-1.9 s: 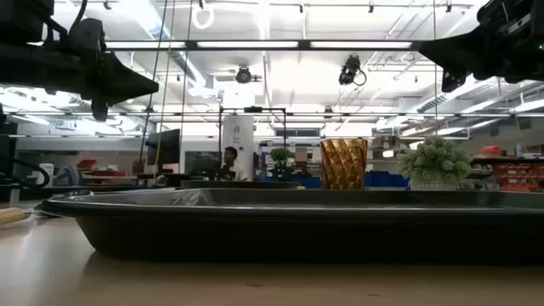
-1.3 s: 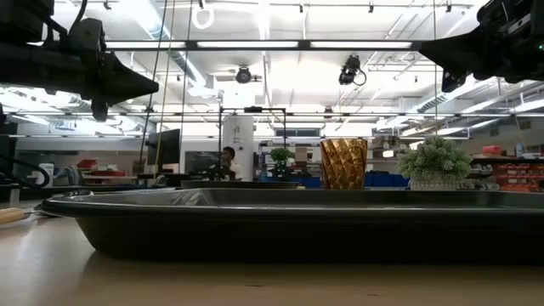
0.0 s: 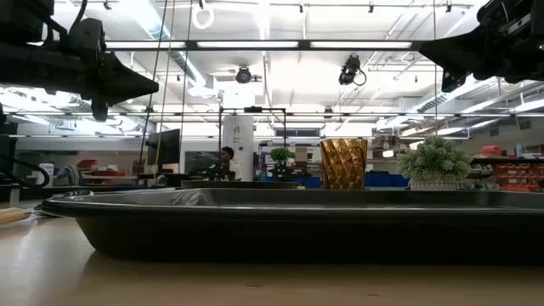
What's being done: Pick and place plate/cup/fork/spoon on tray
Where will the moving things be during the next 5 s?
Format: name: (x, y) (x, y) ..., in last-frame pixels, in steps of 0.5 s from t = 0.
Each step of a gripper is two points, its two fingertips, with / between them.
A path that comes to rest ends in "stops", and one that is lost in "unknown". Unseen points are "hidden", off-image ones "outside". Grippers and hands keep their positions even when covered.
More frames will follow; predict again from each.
amber textured cup: (344, 167) (344, 167) (344, 167) (344, 167) (344, 167) (344, 167) (344, 167) (344, 167) (344, 167) (346, 166) (377, 156)
robot's right gripper: (418, 50)/(418, 50) (418, 50)/(418, 51) (419, 36)/(418, 36) (406, 45)/(406, 46) (377, 43)/(377, 43) (345, 100)/(345, 100) (338, 126)/(342, 128) (341, 141)/(344, 143) (344, 147)/(347, 149) (348, 154)/(348, 154) (342, 121)/(343, 121)

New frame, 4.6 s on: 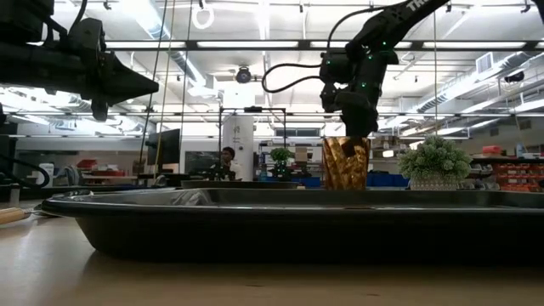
amber textured cup: (346, 166) (384, 154) (422, 142) (470, 136) (473, 127) (475, 138) (476, 149) (477, 157) (473, 163) stops
robot's right gripper: (349, 153)/(349, 153) (350, 117)/(350, 117) (414, 131)/(414, 131) (463, 122)/(463, 122) (467, 115)/(467, 115) (470, 128)/(470, 128) (469, 136)/(469, 136) (468, 138)/(468, 138) (466, 144)/(466, 144) (465, 144)/(465, 145) (461, 143)/(462, 145)

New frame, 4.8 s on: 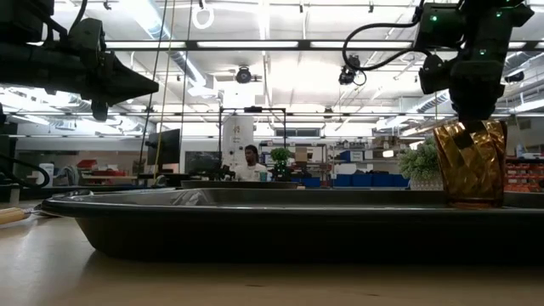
dark round plate: (240, 188) (240, 188) (240, 188) (240, 188) (240, 188) (240, 188) (242, 188) (247, 188) (246, 177) (241, 152) (258, 130)
dark metal tray: (304, 225) (304, 225) (304, 225) (304, 225) (304, 225) (304, 225) (303, 228) (298, 234) (296, 238) stops
robot's right gripper: (463, 143)/(463, 145) (461, 140)/(462, 144) (415, 95)/(419, 100) (341, 123)/(345, 129) (303, 160)/(310, 164) (290, 180)/(297, 183) (287, 192)/(294, 195) (286, 191)/(287, 191) (284, 184)/(285, 184) (270, 149)/(270, 149) (270, 142)/(270, 143)

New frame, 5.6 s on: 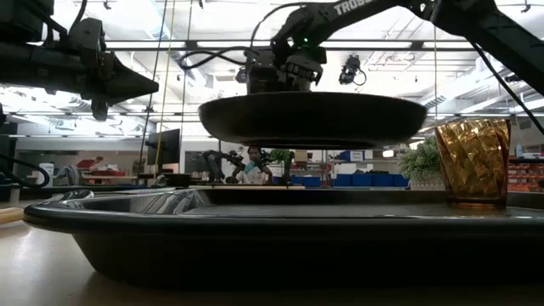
dark round plate: (313, 121) (396, 180) (435, 180) (467, 177) (474, 183) (472, 192) (472, 194) (472, 194) (459, 191) (452, 190) (450, 190)
dark metal tray: (296, 238) (296, 238) (296, 238) (296, 238) (296, 238) (296, 238) (296, 238) (296, 238) (306, 226) (312, 222) (313, 221)
robot's right gripper: (280, 138)/(280, 138) (308, 163)/(308, 163) (340, 153)/(339, 153) (380, 158)/(380, 158) (392, 165)/(388, 166) (387, 168)/(377, 169) (298, 164)/(294, 163) (258, 177)/(256, 174) (265, 188)/(264, 184) (265, 162)/(264, 158) (289, 75)/(290, 75)

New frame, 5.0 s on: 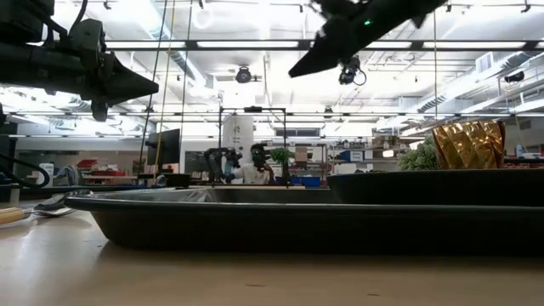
robot's left gripper: (157, 89)/(158, 88) (158, 85)/(158, 84) (153, 52)/(152, 49) (184, 50)/(184, 48) (187, 109)/(189, 105) (170, 137)/(179, 134) (133, 168)/(151, 170) (130, 181)/(145, 183) (126, 181)/(137, 185) (110, 177)/(113, 181) (109, 181)/(113, 181)
robot's right gripper: (289, 75)/(290, 75) (340, 24)/(340, 26) (381, 12)/(380, 14) (409, 13)/(407, 16) (428, 17)/(425, 19) (434, 28)/(430, 29) (433, 37)/(430, 39) (434, 33)/(430, 35) stops

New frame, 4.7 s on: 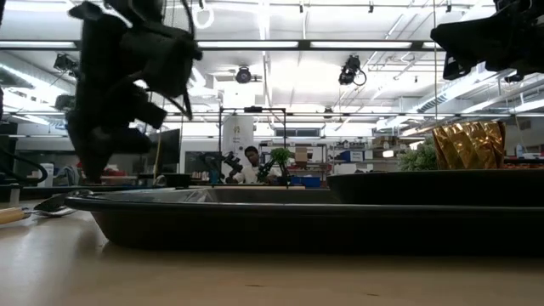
fork with brown handle: hidden hidden hidden hidden (106, 210) (147, 174) (201, 145) (261, 177) (273, 203) (266, 204) (259, 206)
robot's left gripper: (93, 182)/(94, 183) (116, 186)/(130, 187) (120, 207)/(142, 207) (124, 211)/(136, 212) (128, 211)/(130, 211) (164, 168)/(166, 168) (229, 146)/(231, 145) (281, 164)/(283, 163) (271, 204)/(274, 204) (265, 203)/(275, 201) (233, 174)/(243, 173)

